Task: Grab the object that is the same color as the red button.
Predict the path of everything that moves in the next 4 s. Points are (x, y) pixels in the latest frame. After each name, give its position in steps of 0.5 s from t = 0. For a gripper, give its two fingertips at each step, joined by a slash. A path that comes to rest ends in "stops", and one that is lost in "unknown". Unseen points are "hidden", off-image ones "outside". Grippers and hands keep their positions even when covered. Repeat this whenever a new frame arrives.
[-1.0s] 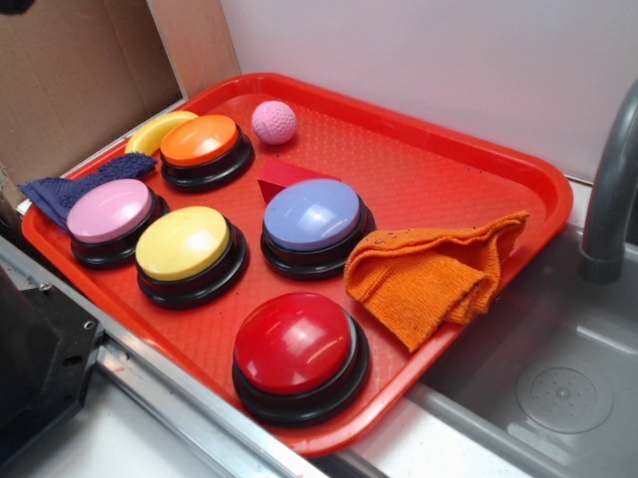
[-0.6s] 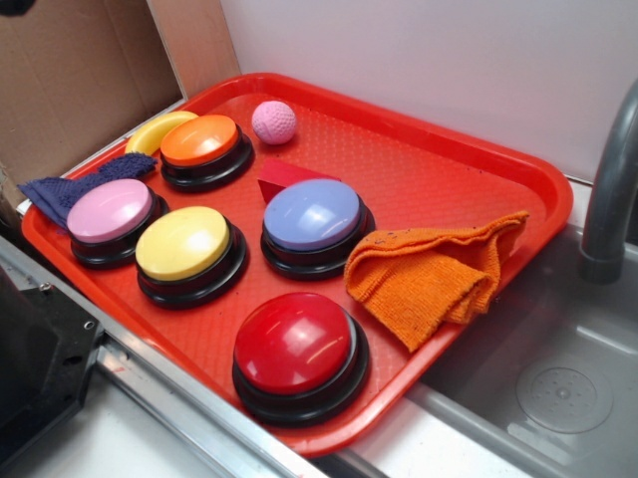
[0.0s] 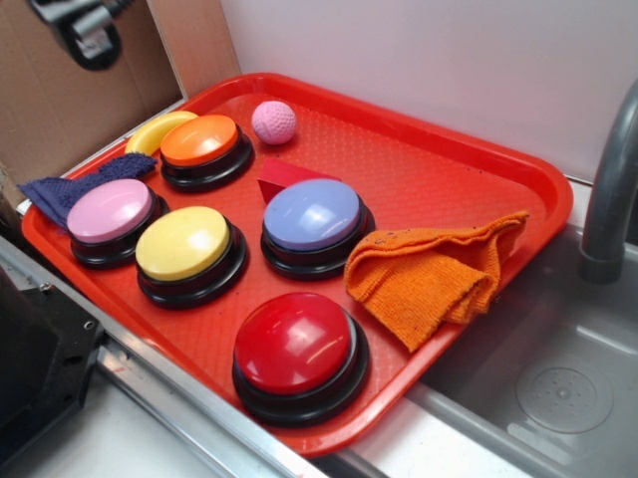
red triangular block: (292, 181) (292, 181) (292, 181) (293, 180) (293, 179) (301, 175) (308, 172) (305, 163) (300, 134)
robot's right gripper: (76, 22)/(113, 52) (189, 59)/(199, 99) (249, 93)/(245, 139) (272, 132)/(258, 178) (291, 156)/(270, 201) (307, 164)/(286, 206) (310, 164)/(295, 197) (300, 162)/(287, 194) (272, 107)/(282, 134)

